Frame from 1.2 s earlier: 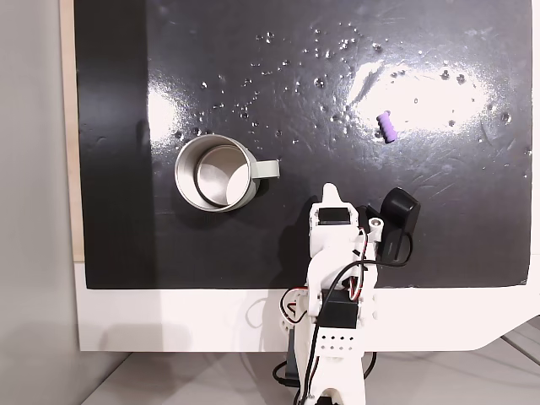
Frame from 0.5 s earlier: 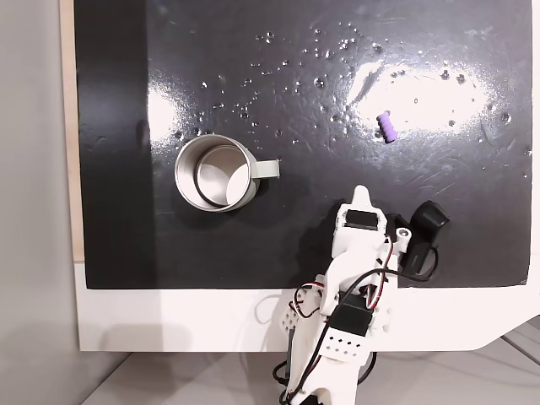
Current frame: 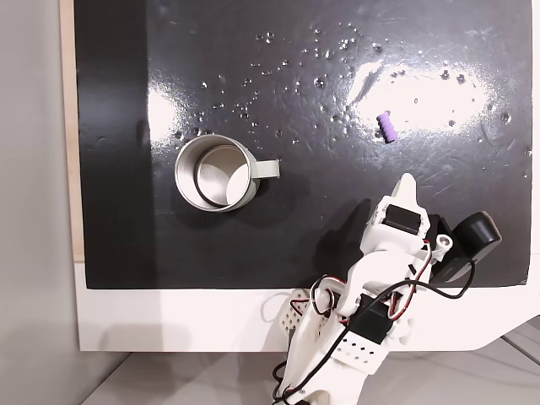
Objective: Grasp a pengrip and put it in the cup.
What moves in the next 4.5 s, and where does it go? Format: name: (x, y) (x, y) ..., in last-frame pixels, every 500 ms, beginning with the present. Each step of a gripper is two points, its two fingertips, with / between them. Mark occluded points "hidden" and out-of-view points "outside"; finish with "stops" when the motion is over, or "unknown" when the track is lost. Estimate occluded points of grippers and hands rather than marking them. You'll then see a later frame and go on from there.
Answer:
gripper: (411, 183)/(411, 183) (429, 146)/(429, 146) (410, 134)/(410, 134) (384, 133)/(404, 111) (385, 139)/(408, 117) (381, 143)/(381, 143) (354, 164)/(355, 163) (251, 197)/(250, 197) (218, 185)/(218, 184) (217, 186)/(201, 139)

